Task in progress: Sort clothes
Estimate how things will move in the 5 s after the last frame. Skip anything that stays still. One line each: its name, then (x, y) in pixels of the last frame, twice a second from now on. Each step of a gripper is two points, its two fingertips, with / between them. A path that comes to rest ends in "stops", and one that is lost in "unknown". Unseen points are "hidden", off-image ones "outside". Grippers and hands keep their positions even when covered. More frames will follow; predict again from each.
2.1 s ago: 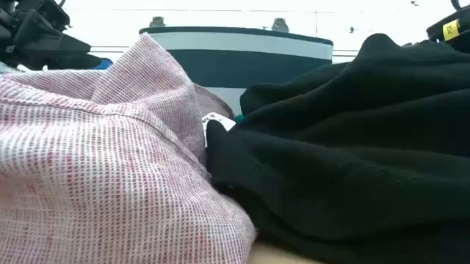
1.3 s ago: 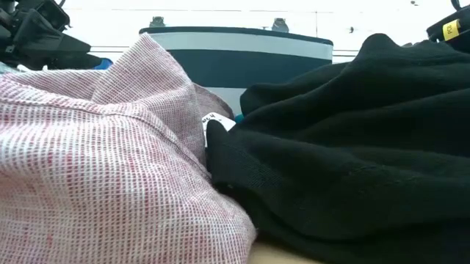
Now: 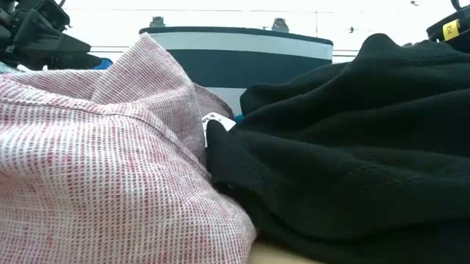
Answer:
robot's left gripper: (99, 60)/(88, 49) (99, 60)/(88, 49) (99, 60)/(88, 49) (99, 60)/(88, 49) (99, 60)/(87, 49) (99, 60)/(87, 49) (100, 60)/(89, 49) (106, 23)/(95, 9) outside outside outside
robot's right gripper: (371, 129)/(358, 132) (371, 129)/(358, 132) (371, 128)/(358, 132) (371, 128)/(358, 132) (367, 120)/(358, 130) (364, 114)/(358, 130) (363, 114)/(358, 130) (352, 88)/(348, 107) outside/(338, 18) outside outside

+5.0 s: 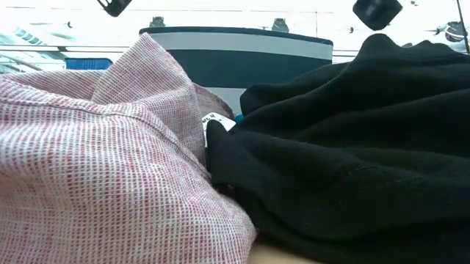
robot's left gripper: outside (152, 22)/(142, 3) (168, 13)/outside (170, 10)/outside (165, 7)/outside (162, 12)/outside (162, 10)/outside (185, 69)/(191, 60) (215, 115)/(226, 111) (226, 156)/(237, 154) (235, 45)/(235, 45)
robot's right gripper: outside (455, 92)/(449, 116) (392, 124)/(403, 131) (375, 137)/(389, 137) (373, 158)/(384, 156) (384, 163)/(390, 162) (398, 146)/(402, 154) (391, 127)/(392, 143) (402, 114)/(401, 134) (404, 112)/(401, 132) (414, 108)/(407, 130)

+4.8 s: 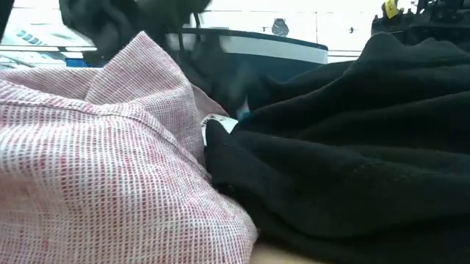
coral pink sock: hidden hidden hidden hidden hidden hidden hidden hidden (231, 82) (221, 31) (223, 8)
robot's left gripper: (241, 124)/(242, 124) outside (33, 46)/(33, 46) outside (227, 57)/(231, 49) (214, 127)/(216, 127) (209, 135)/(221, 141) (203, 180)/(212, 185) (216, 121)/(217, 121) (229, 9)/(229, 8) outside
robot's right gripper: (408, 111)/(404, 131) (397, 84)/(387, 111) (401, 76)/(388, 106) (402, 77)/(388, 106) (400, 77)/(387, 106) (400, 78)/(388, 107) (400, 77)/(388, 107) (399, 77)/(388, 107) (396, 78)/(385, 107) outside/(334, 27) outside

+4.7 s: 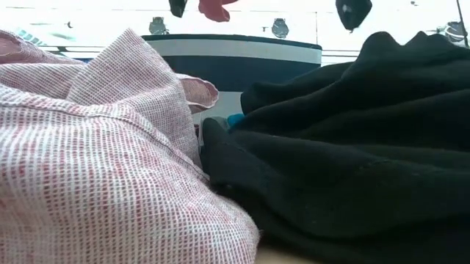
coral pink sock: (216, 6) (228, 9) (241, 13) (278, 21) (306, 18) (289, 4) hidden hidden hidden hidden hidden
robot's left gripper: outside outside outside (254, 2)/outside (204, 27)/(207, 17) (170, 61)/(173, 54) (171, 63)/(173, 55) (169, 64)/(171, 55) (168, 65)/(170, 56) (167, 72)/(168, 63) (204, 120)/(206, 121)
robot's right gripper: outside outside outside outside outside outside (249, 13)/(249, 13) (243, 37)/(243, 38) (244, 33)/(249, 40) (279, 9)/(279, 23) (348, 21)/(343, 43)

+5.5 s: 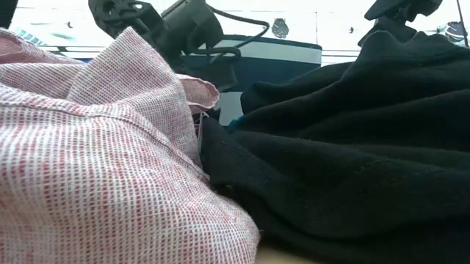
pink woven shirt: (105, 155) (103, 157) (101, 158) (100, 158) (100, 158) (100, 158) (100, 158) (100, 158) (86, 159) (77, 160) (77, 160)
black garment: (356, 158) (355, 158) (354, 159) (353, 159) (353, 159) (353, 159) (353, 159) (353, 159) (346, 161) (342, 163) (342, 163)
turquoise and gray garment: (231, 128) (220, 106) (209, 85) (192, 68) (155, 72) (126, 75) (112, 76) (98, 77) (92, 87) (92, 94) (92, 94)
robot's left gripper: (228, 161)/(230, 162) outside outside (155, 23)/(155, 22) (106, 78)/(102, 68) outside (257, 63)/(263, 54) (242, 132)/(248, 132) (160, 173)/(160, 173) (190, 133)/(188, 132) (243, 130)/(245, 134)
robot's right gripper: (365, 30)/(358, 53) (366, 30)/(358, 52) (366, 19)/(357, 44) (370, 9)/(360, 35) (370, 9)/(360, 35) (371, 9)/(361, 35) (370, 10)/(361, 36) (373, 16)/(363, 41) (373, 17)/(364, 41) stops

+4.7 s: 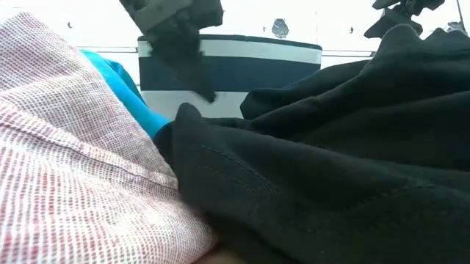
coral pink sock with logo: hidden hidden hidden hidden (234, 62) (215, 72) (169, 101) (170, 103) stops
gray-blue sock: hidden hidden hidden hidden (253, 43) (238, 50) (177, 84) (182, 89) (182, 89) (184, 90) (188, 93)
robot's left gripper: (215, 102)/(215, 99) (239, 156)/(241, 162) (253, 174)/(255, 180) (231, 161)/(231, 161) (251, 13)/(251, 12) (217, 45)/(214, 41) (90, 86)/(84, 81) outside (160, 57)/(156, 50) (151, 73)/(148, 67) (159, 97)/(153, 87)

